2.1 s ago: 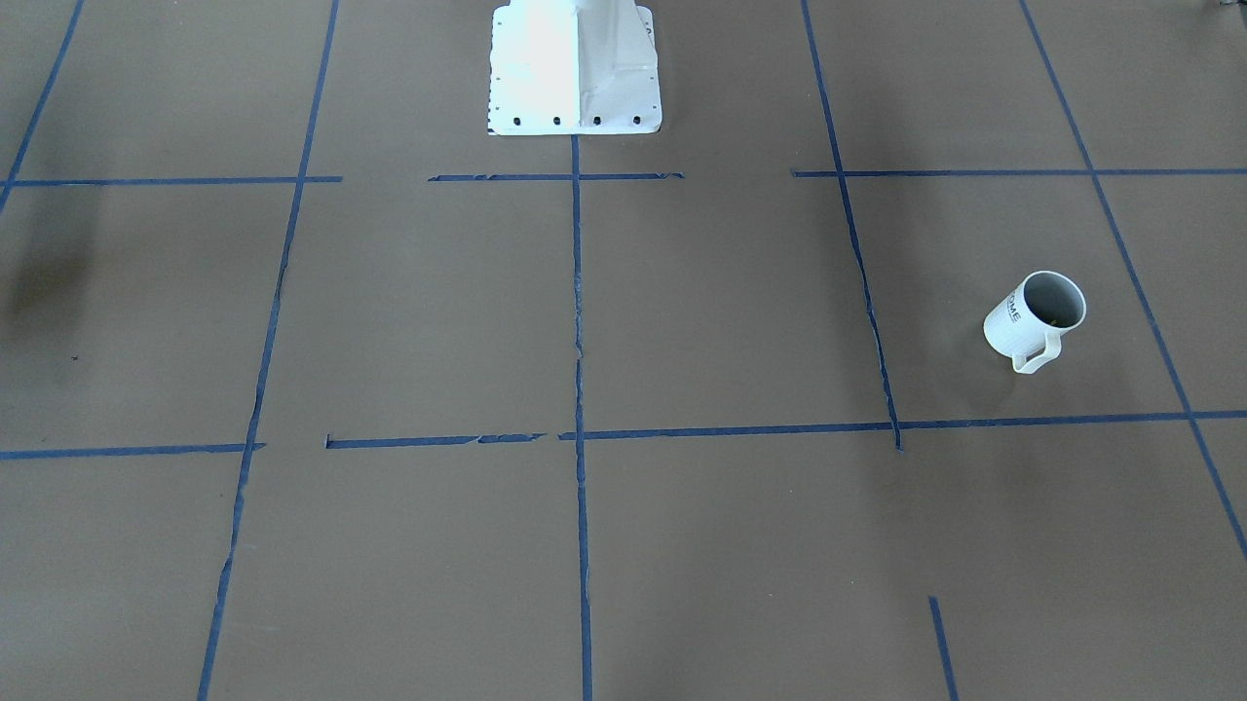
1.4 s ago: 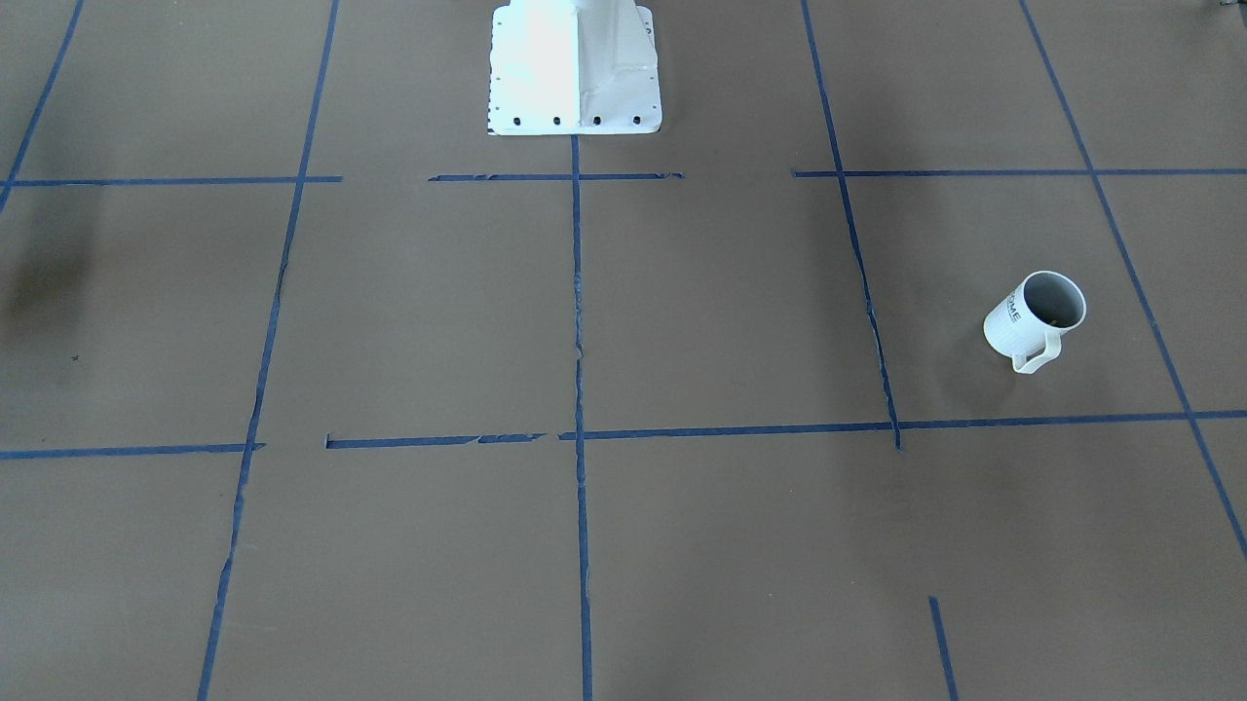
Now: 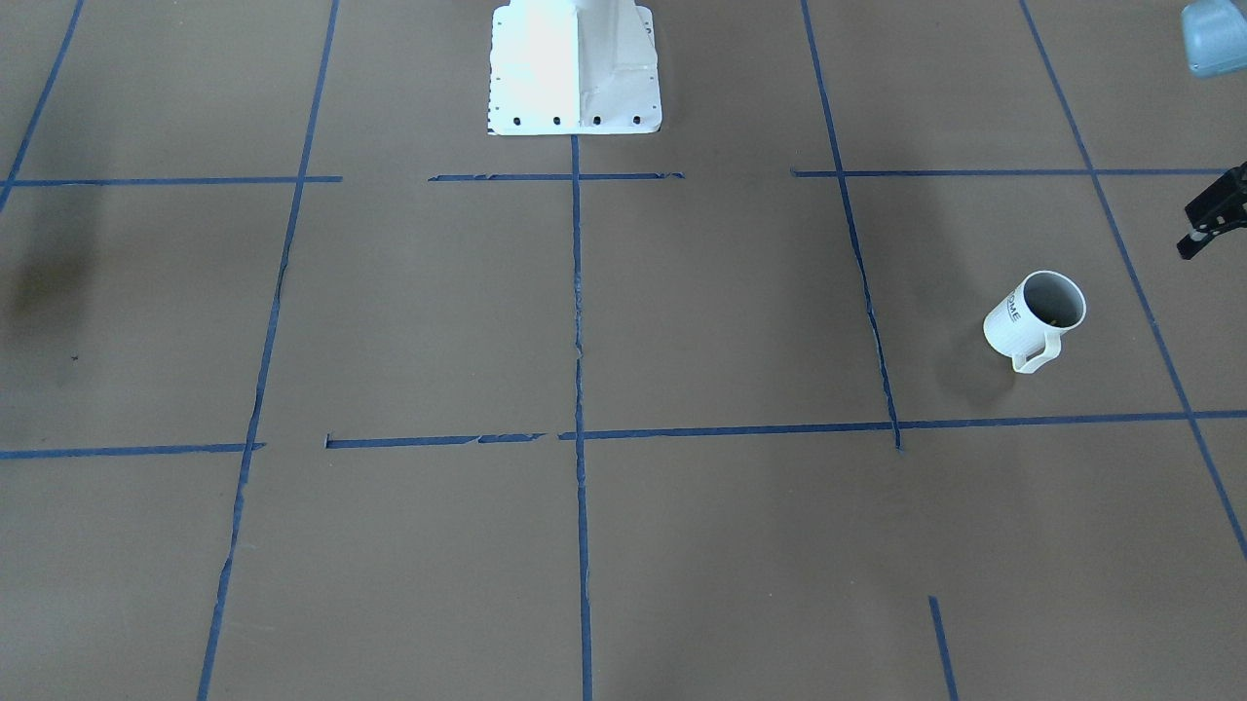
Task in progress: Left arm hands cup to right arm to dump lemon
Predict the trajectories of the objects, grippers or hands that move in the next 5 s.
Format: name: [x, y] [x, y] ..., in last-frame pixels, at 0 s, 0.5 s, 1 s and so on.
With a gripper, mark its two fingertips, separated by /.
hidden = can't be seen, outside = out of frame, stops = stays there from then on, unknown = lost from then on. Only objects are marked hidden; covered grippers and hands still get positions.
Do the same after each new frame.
white mug: [1033, 319] [1033, 319] [1033, 319] [1033, 319] [1037, 317] [1036, 317] [1005, 323] [885, 303] [765, 282] [696, 263] [665, 236]
yellow lemon: hidden hidden hidden hidden hidden hidden hidden hidden [725, 271] [710, 262] [680, 236]
robot's left gripper: [1236, 268]/[1159, 262] [1132, 298]/[1075, 300] [1103, 306]/[1050, 307] [1083, 308]/[1049, 307] [1074, 302]/[1071, 302] [1077, 302]/[1075, 302] [993, 300]/[991, 301] [856, 281]/[854, 282] [777, 254]/[775, 256] [722, 229]/[721, 231] [690, 200]/[688, 202]
robot's right gripper: outside outside outside outside outside outside [11, 279]/outside [327, 287]/[249, 355] [565, 225]/[505, 275] [624, 176]/[569, 214] [634, 165]/[580, 202]

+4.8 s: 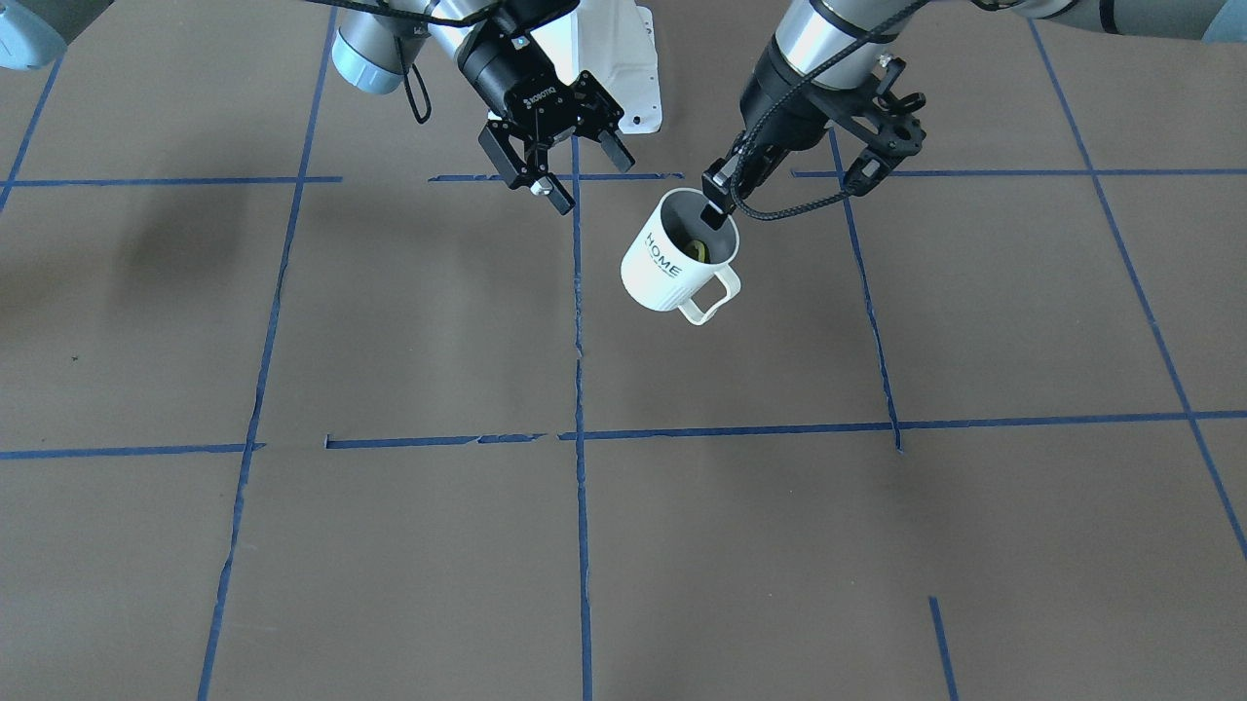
white mug: [680, 253] [645, 213] [632, 194] [623, 177] [618, 156] [616, 154] [614, 152] [474, 191] [299, 239] [124, 288] hidden
yellow lemon: [694, 253] [661, 213] [647, 194] [636, 177] [627, 158] [621, 156] [615, 154] [476, 191] [303, 236] [131, 282] hidden
robot's left gripper: [700, 212]/[699, 214] [680, 186]/[678, 187] [661, 160]/[659, 161] [653, 143]/[651, 144] [651, 129]/[646, 131] [729, 101]/[671, 102] [848, 144]/[773, 143] [1032, 190]/[948, 182] [1146, 183]/[1060, 179] [1150, 186]/[1066, 187] [1143, 188]/[1061, 191]
robot's right gripper: [632, 166]/[579, 203] [635, 163]/[581, 201] [635, 163]/[582, 201] [635, 163]/[582, 200] [643, 147]/[593, 185] [647, 135]/[602, 173] [636, 149]/[583, 189] [561, 234]/[490, 271] [405, 329]/[318, 369] [203, 312]/[110, 354] [31, 223]/outside

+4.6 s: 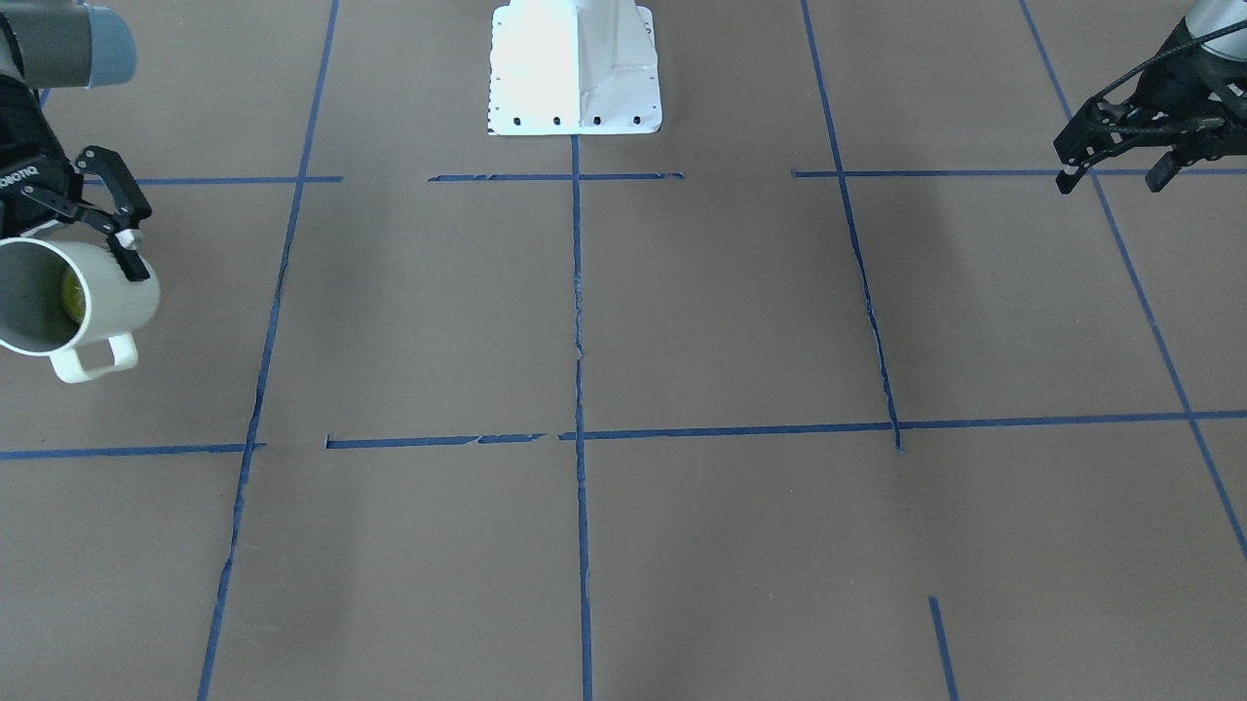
robot's right gripper: [145, 288]/[55, 329] outside outside outside outside outside outside outside outside outside outside

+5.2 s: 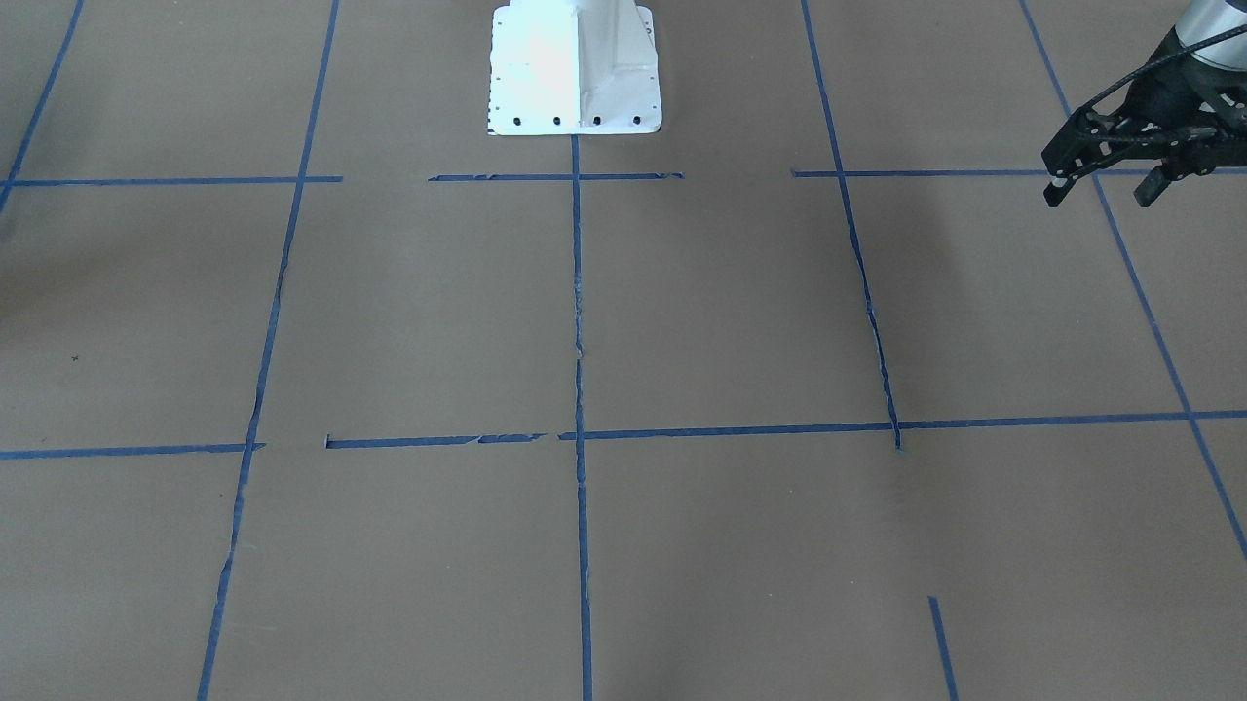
white mug: hidden hidden hidden [39, 386] [238, 368] [458, 348] [553, 327] [580, 307] [592, 298] [597, 294] [602, 292]
robot's left gripper: [1135, 202]/[1052, 202] [1136, 205]/[1052, 206] [1129, 214]/[1045, 214] [1099, 224]/[1016, 221] [1046, 243]/[966, 236] [954, 281]/[873, 277] [827, 256]/[747, 258] [761, 256]/[687, 259] [718, 255]/[650, 259] [676, 259]/[614, 265] [667, 271]/[625, 276]
robot's right gripper: outside outside outside [76, 363]/outside [382, 377]/[298, 415] [571, 337]/[503, 365] [607, 333]/[543, 355] [615, 307]/[554, 324] [622, 296]/[561, 311] stops

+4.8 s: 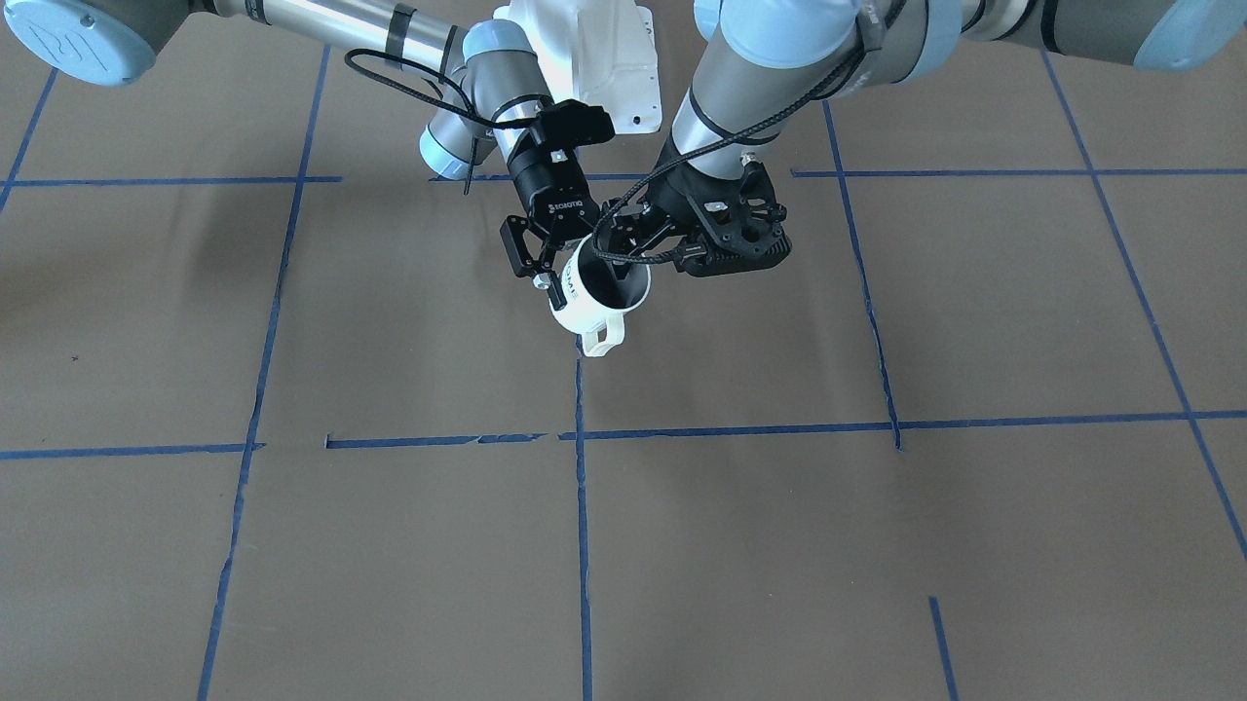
white mug: [600, 292] [604, 293] [608, 294] [612, 300] [633, 322] [694, 350] [795, 318] [896, 287] [987, 261] [1001, 279] [1015, 296]
robot's left gripper: [675, 266]/[618, 273] [657, 277]/[633, 280] [651, 283]/[636, 285] [650, 288]/[646, 289] [658, 305]/[654, 305] [733, 350]/[729, 351] [886, 338]/[882, 339] [984, 278]/[980, 278] [1033, 250]/[1029, 250] [1047, 282]/[1043, 282] [1057, 295]/[1053, 295]
robot's right gripper: [627, 292]/[566, 307] [629, 291]/[568, 306] [632, 289]/[571, 305] [637, 282]/[568, 300] [638, 279]/[570, 296] [646, 261]/[578, 278] [658, 240]/[582, 263] [642, 317]/[557, 351] [510, 399]/[407, 426] [318, 418]/[204, 449] [177, 416]/[57, 463]

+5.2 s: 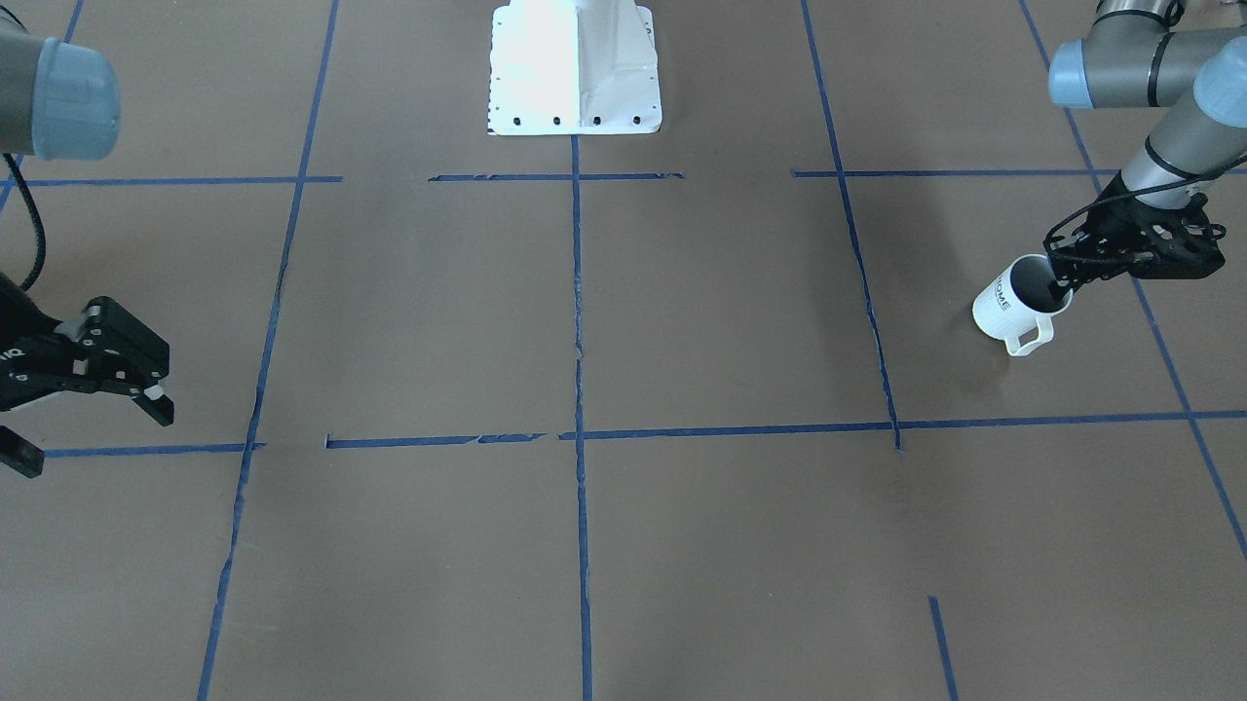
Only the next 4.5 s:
robot's left gripper: [1061, 298]/[1055, 297] [1162, 289]/[1113, 286] outside/[1239, 272] outside outside outside outside outside stops
robot's right gripper: [140, 413]/[20, 465] [93, 405]/outside [56, 399]/outside [48, 390]/outside outside outside outside outside stops

